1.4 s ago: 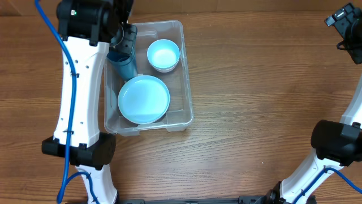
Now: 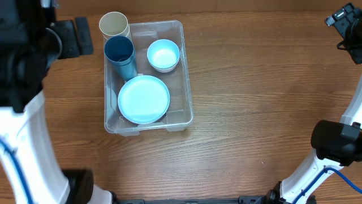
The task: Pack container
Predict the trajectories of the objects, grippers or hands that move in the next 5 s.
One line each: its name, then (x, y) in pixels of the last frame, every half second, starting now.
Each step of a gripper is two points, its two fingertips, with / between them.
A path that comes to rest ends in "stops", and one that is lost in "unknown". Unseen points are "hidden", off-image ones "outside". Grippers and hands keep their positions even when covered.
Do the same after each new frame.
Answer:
robot's left gripper: (37, 37)/(82, 30) (36, 62)/(75, 49) (73, 107)/(105, 103) (89, 123)/(118, 118) stops
robot's right gripper: (332, 26)/(353, 52) (332, 26)/(353, 52) (332, 26)/(353, 52) (332, 26)/(353, 52) (332, 26)/(353, 52) (330, 25)/(351, 51) outside (282, 83)/(309, 89) (255, 111)/(283, 109) (252, 116)/(281, 113) (252, 116)/(281, 113)

